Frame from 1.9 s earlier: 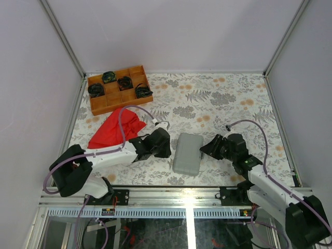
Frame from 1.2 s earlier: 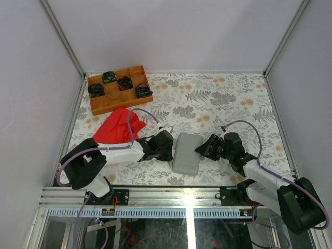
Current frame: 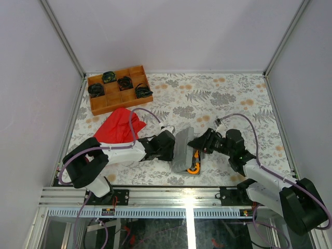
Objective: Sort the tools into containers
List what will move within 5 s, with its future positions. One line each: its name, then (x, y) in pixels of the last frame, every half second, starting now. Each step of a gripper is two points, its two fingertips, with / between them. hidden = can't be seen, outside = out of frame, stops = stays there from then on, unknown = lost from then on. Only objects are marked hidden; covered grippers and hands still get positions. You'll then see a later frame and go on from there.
grey tool case: (187, 152) (196, 150) (197, 145) (189, 144) (186, 144) (186, 144) (186, 144) (187, 144) (189, 144) (188, 144) (183, 145)
orange-handled pliers: (196, 153) (202, 147) (208, 142) hidden hidden hidden (200, 133) (202, 134) (203, 137) (203, 138) (189, 141)
robot's left gripper: (171, 157)/(173, 157) (167, 157)/(171, 157) (151, 151)/(159, 150) (147, 153)/(155, 152) (146, 154)/(154, 152) (147, 153)/(159, 151) (155, 150)/(166, 148) (162, 146)/(167, 146) (164, 145)/(166, 145) (161, 146)/(168, 145) (158, 141)/(166, 140)
robot's right gripper: (188, 143)/(190, 145) (183, 142)/(183, 142) (178, 141)/(179, 141) (164, 142)/(166, 142) (170, 141)/(175, 141) (202, 131)/(207, 130) (205, 133)/(210, 132) (203, 129)/(208, 127) (203, 128)/(205, 127) (207, 124)/(209, 123) (195, 128)/(196, 128)

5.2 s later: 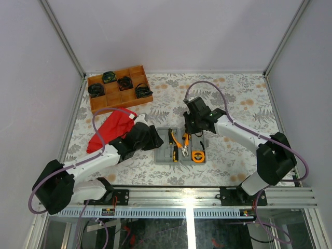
grey tool case: (181, 146) (179, 146) (179, 146) (181, 145) (181, 145) (182, 145) (185, 146) (188, 147) stops
orange-handled pliers: (182, 143) (181, 135) (178, 129) (176, 127) (176, 126) (175, 126) (179, 125) (186, 131) (180, 143) (175, 149) (173, 148)
robot's left gripper: (155, 143)/(162, 141) (152, 147)/(159, 146) (154, 153)/(161, 152) (157, 154)/(163, 153) (157, 154)/(163, 153) (157, 154)/(163, 153) (160, 155)/(165, 154) (167, 161)/(174, 160) (156, 156)/(164, 154) (149, 156)/(157, 154) (155, 145)/(163, 143)
robot's right gripper: (186, 131)/(188, 131) (187, 126)/(188, 126) (191, 121)/(191, 121) (183, 126)/(188, 124) (174, 118)/(181, 115) (174, 121)/(179, 119) (181, 121)/(182, 120) (192, 121)/(193, 121) (185, 137)/(186, 137) (181, 142)/(182, 142) (175, 140)/(177, 140)

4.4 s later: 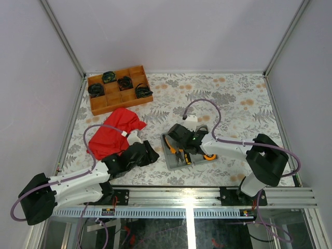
robot's left gripper: (150, 157)/(158, 155) (154, 146)/(162, 144) (157, 144)/(164, 142) (151, 149)/(158, 147) (151, 149)/(157, 148) (155, 147)/(161, 146) (165, 140)/(167, 139) (164, 140)/(165, 140) (166, 139)/(166, 139) (165, 140)/(165, 140) (159, 127)/(160, 127)
robot's right gripper: (181, 142)/(182, 142) (177, 140)/(178, 140) (175, 141)/(176, 141) (175, 144)/(177, 144) (172, 145)/(176, 145) (174, 139)/(176, 138) (173, 142)/(174, 142) (174, 143)/(175, 143) (173, 142)/(173, 142) (174, 142)/(175, 142) (165, 147)/(167, 146)

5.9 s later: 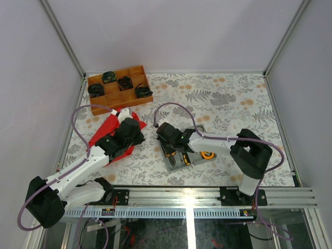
grey tool case: (187, 148) (184, 148) (180, 148) (179, 148) (179, 148) (180, 148) (179, 149) (180, 152) (182, 155) stops
orange-handled pliers: (170, 151) (165, 151) (162, 151) (161, 151) (161, 151) (161, 151) (160, 152) (162, 156) (164, 161) stops
robot's left gripper: (141, 135)/(142, 135) (137, 143)/(138, 143) (136, 152)/(136, 152) (148, 153)/(148, 153) (153, 150)/(153, 150) (154, 150)/(154, 150) (153, 151)/(153, 151) (150, 153)/(150, 153) (151, 150)/(151, 150) (150, 141)/(151, 140) (155, 143)/(156, 143)
robot's right gripper: (165, 150)/(166, 149) (164, 150)/(164, 150) (160, 153)/(160, 153) (160, 152)/(160, 152) (160, 153)/(160, 153) (159, 153)/(159, 153) (160, 153)/(160, 153) (160, 161)/(163, 160) (170, 149)/(174, 148) (170, 163)/(175, 161) (165, 166)/(170, 163)

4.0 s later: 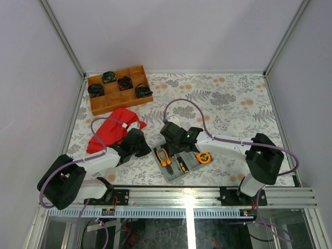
robot's left gripper: (151, 149)/(151, 149) (151, 140)/(152, 140) (155, 143)/(156, 143) (157, 143)/(157, 142) (160, 141)/(161, 141) (161, 140)/(161, 140) (161, 141)/(162, 141) (149, 138)/(151, 137) (144, 151)/(146, 150) (148, 153)/(149, 153) (151, 154)/(152, 153)
robot's right gripper: (170, 151)/(175, 149) (170, 163)/(174, 161) (165, 166)/(170, 163) (166, 165)/(170, 163) (165, 165)/(170, 162) (164, 165)/(169, 162) (165, 160)/(170, 157) (159, 153)/(163, 151) (156, 156)/(159, 155) (157, 155)/(157, 155) (157, 158)/(158, 158)

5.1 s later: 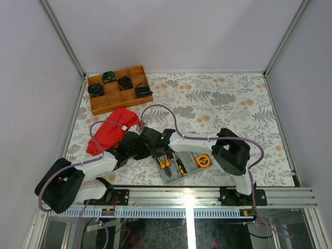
grey tool case: (182, 158) (182, 159) (183, 159) (183, 159) (183, 159) (183, 157) (181, 150) (181, 150) (180, 149) (180, 148) (183, 145)
orange-handled pliers: (164, 163) (164, 163) (164, 163) (164, 163) (165, 163) (165, 159) (163, 149) (162, 149) (161, 150) (162, 147) (171, 137)
robot's left gripper: (151, 154)/(152, 153) (151, 153)/(152, 153) (152, 153)/(153, 152) (151, 158)/(153, 157) (151, 164)/(154, 163) (157, 161)/(159, 161) (154, 149)/(157, 148) (153, 149)/(156, 149) (152, 150)/(155, 149) (153, 147)/(156, 147) (168, 131)/(170, 131)
robot's right gripper: (157, 159)/(158, 158) (157, 157)/(158, 157) (171, 139)/(177, 138) (208, 145)/(218, 145) (208, 149)/(211, 149) (207, 147)/(208, 147) (205, 145)/(206, 145) (204, 144)/(205, 144) (203, 143)/(203, 143) (203, 142)/(203, 142) (200, 144)/(200, 144)

